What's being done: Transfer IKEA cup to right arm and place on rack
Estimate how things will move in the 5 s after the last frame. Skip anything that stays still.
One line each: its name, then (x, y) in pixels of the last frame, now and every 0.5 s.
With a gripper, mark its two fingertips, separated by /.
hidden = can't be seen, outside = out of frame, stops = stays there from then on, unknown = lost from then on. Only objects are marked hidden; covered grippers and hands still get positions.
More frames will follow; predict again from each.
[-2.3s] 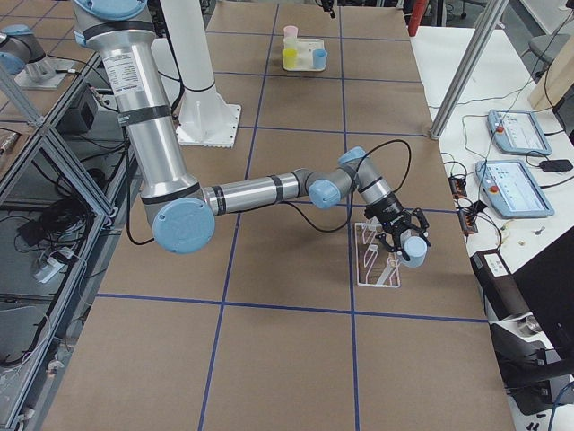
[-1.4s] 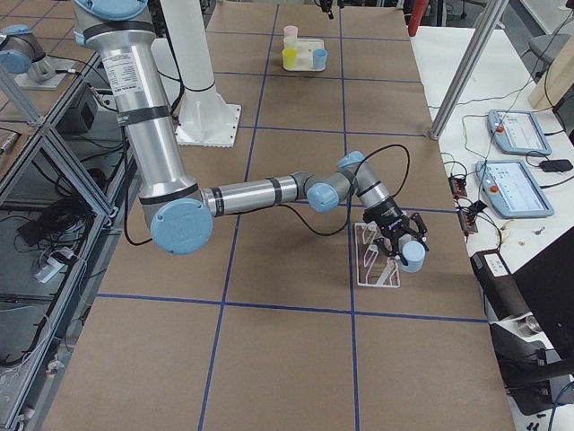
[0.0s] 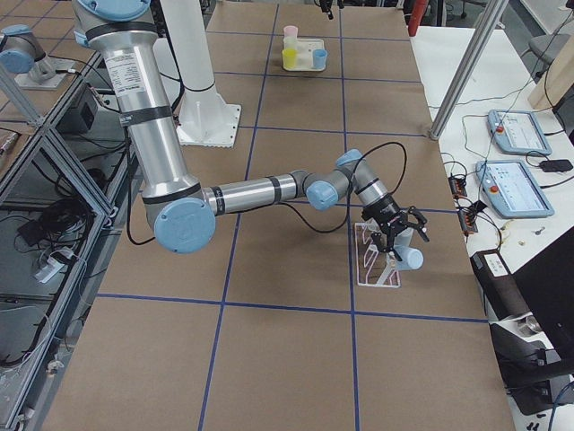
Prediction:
light blue cup: (319, 59) (319, 59) (319, 59) (319, 59) (319, 59) (319, 59) (319, 59) (319, 59) (319, 59) (324, 51) (323, 43)
robot's left gripper: (341, 11)/(331, 21) (341, 11)/(331, 21) (341, 11)/(331, 21) (341, 13)/(332, 23) (338, 21)/(331, 30) (331, 42)/(325, 49) (326, 48)/(321, 55) (324, 52)/(321, 55) (322, 53)/(322, 54) (326, 45)/(326, 45) (328, 34)/(328, 34)
robot's right gripper: (402, 261)/(426, 243) (404, 252)/(428, 233) (402, 221)/(428, 202) (372, 181)/(399, 177) (350, 144)/(372, 153) (345, 135)/(365, 145) (342, 136)/(362, 146) (340, 137)/(361, 147) (340, 136)/(360, 147) (339, 140)/(359, 150) (332, 144)/(352, 154)

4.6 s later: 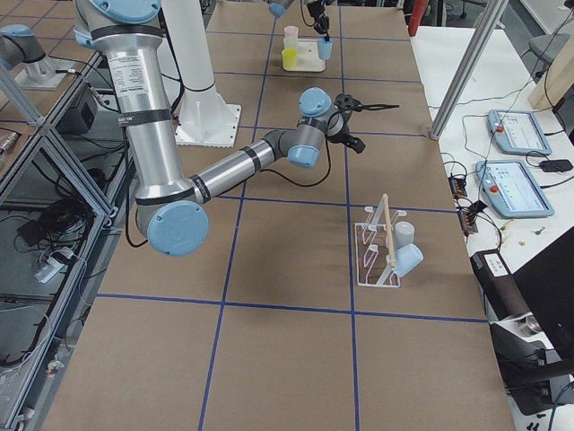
light blue cup: (325, 48) (322, 42) (318, 41) (311, 55) (307, 64) (306, 70) (305, 76) (305, 78) (305, 78) (305, 78) (319, 82)
robot's left gripper: (328, 42)/(327, 42) (328, 33)/(328, 33) (319, 38)/(319, 38) (310, 54)/(310, 54) (311, 64)/(311, 64) (307, 69)/(307, 69) (305, 76)/(305, 75) (305, 77)/(305, 77) (305, 77)/(305, 77) (306, 77)/(306, 75) (313, 72)/(311, 66)
robot's right gripper: (338, 141)/(358, 151) (330, 143)/(351, 152) (324, 120)/(343, 129) (306, 100)/(325, 108) (295, 91)/(314, 97) (291, 86)/(311, 93) (291, 85)/(311, 91) (292, 86)/(311, 92) (294, 86)/(310, 91) (295, 86)/(309, 90) (306, 90)/(320, 94)

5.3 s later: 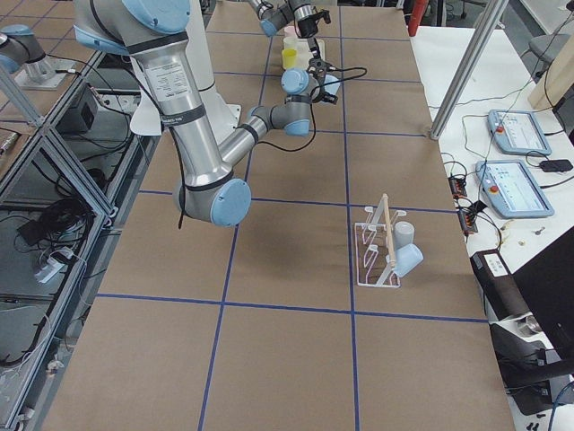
light blue cup: (329, 85) (358, 103) (388, 120) (407, 154) (414, 179) (413, 191) (413, 198) (413, 201) (413, 205) (412, 201) (410, 195)
robot's left gripper: (320, 64)/(318, 62) (334, 37)/(329, 42) (336, 10)/(327, 16) stops
robot's right gripper: (318, 96)/(333, 101) (342, 116)/(358, 119) (377, 131)/(396, 126) (407, 163)/(426, 151) (414, 196)/(432, 183) (411, 202)/(428, 190) (408, 206)/(426, 194) (407, 212)/(424, 200) (405, 213)/(422, 201) (406, 203)/(423, 191) (404, 200)/(421, 188)

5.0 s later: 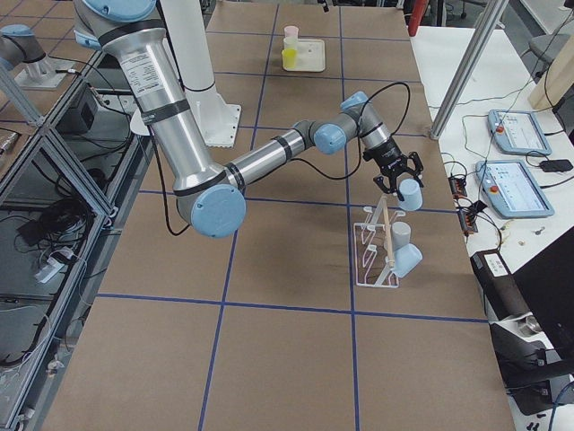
light blue cup: (410, 195) (407, 200) (404, 205) (401, 207) (399, 209) (396, 210) (394, 212) stops
robot's left gripper: (335, 8)/(327, 14) (335, 8)/(327, 13) (335, 8)/(327, 13) (335, 8)/(327, 13) (336, 8)/(327, 13) (335, 8)/(327, 13) (335, 8)/(327, 13) (335, 8)/(327, 13) (333, 14)/(325, 19) (323, 26)/(315, 33) (310, 29)/(302, 37)
robot's right gripper: (403, 201)/(420, 189) (396, 207)/(415, 198) (394, 211)/(413, 202) (394, 215)/(413, 206) (391, 216)/(411, 208) (388, 214)/(407, 206) (385, 209)/(411, 198) (392, 180)/(419, 169) (372, 136)/(398, 135) (348, 108)/(370, 116) (343, 105)/(364, 114)

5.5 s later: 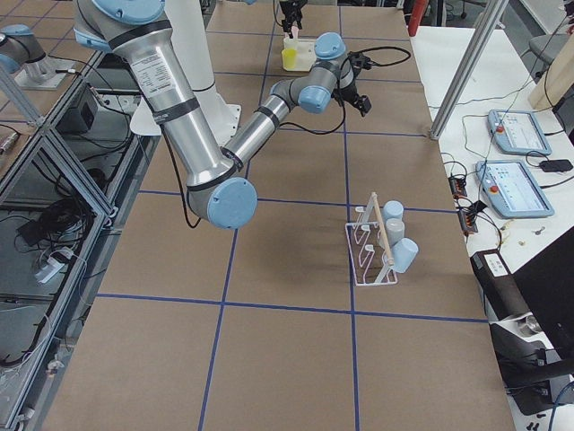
cream white cup: (291, 46) (291, 46) (291, 46) (292, 44) (302, 33) (311, 22) (311, 25) (308, 30) (306, 36) (305, 45) (305, 54)
robot's left gripper: (300, 32)/(292, 40) (296, 35)/(288, 42) (296, 42)/(292, 45) (296, 46)/(295, 47) (302, 39)/(301, 39) (317, 20)/(316, 20) (323, 13)/(322, 13) (317, 18)/(316, 17) (309, 38)/(309, 38) (308, 54)/(308, 54) (308, 61)/(308, 61)
robot's right gripper: (343, 106)/(363, 115) (343, 107)/(363, 116) (342, 109)/(363, 118) (342, 109)/(362, 118) (341, 109)/(361, 118) (337, 111)/(358, 119) (332, 116)/(352, 123) (319, 105)/(340, 110) (305, 90)/(325, 94) (297, 83)/(317, 87) (293, 81)/(313, 85)

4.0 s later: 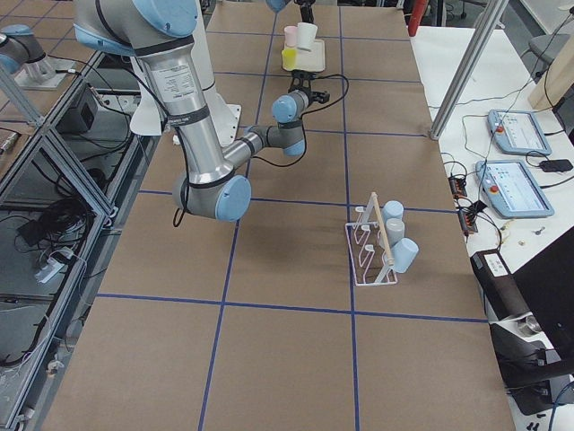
cream white cup: (306, 36) (305, 45) (305, 55) (305, 62) (304, 65) (304, 69) (304, 71) (304, 72) (304, 72) (308, 79) (314, 91)
robot's left gripper: (309, 39)/(309, 38) (308, 54)/(308, 54) (308, 61)/(308, 61) (306, 67)/(306, 67) (305, 71)/(304, 71) (304, 73)/(304, 73) (304, 74)/(304, 74) (304, 74)/(304, 74) (304, 74)/(304, 73) (313, 66)/(309, 62) (325, 48)/(320, 48)
robot's right gripper: (305, 89)/(325, 93) (297, 83)/(317, 87) (293, 81)/(313, 85) (292, 80)/(312, 84) (292, 80)/(312, 84) (292, 80)/(312, 84) (295, 80)/(310, 83) (295, 80)/(310, 83) (296, 80)/(311, 83) (296, 83)/(311, 86) (300, 96)/(315, 99)

